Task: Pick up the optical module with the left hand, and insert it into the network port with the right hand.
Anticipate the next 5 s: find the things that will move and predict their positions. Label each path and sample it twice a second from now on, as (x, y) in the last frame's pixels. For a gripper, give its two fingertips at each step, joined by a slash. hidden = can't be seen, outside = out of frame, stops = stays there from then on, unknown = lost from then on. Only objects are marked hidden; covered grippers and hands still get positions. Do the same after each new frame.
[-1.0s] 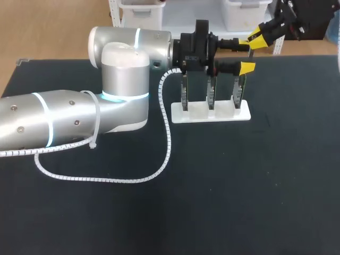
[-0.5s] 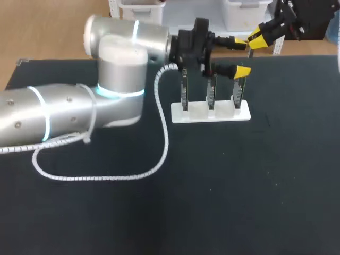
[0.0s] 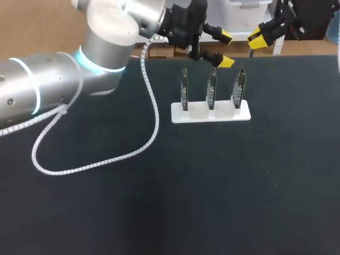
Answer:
small metal optical module: (251, 48) (250, 49) (249, 50) (245, 62) (244, 61) (242, 62) (241, 64) (241, 64) (242, 66) stops
robot's left gripper: (230, 42)/(232, 62) (214, 37)/(216, 58) (211, 37)/(213, 57) stops
robot's right gripper: (250, 44)/(249, 41) (250, 44)/(249, 41) (248, 47)/(247, 44) (245, 59)/(244, 56) (244, 58)/(243, 55) (243, 60)/(241, 57) (240, 61)/(239, 58) (241, 61)/(239, 59) (242, 63)/(240, 61) stops

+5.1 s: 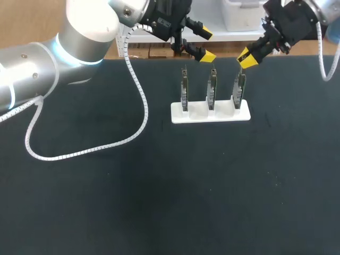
robot's right gripper: (241, 65)/(239, 62) (241, 65)/(239, 63) (241, 70)/(236, 61) (247, 65)/(237, 47) (246, 60)/(241, 51) (243, 56)/(243, 56) (243, 67)/(243, 67) (243, 59)/(243, 59) (243, 63)/(243, 63) (242, 66)/(242, 66) (242, 68)/(242, 68)

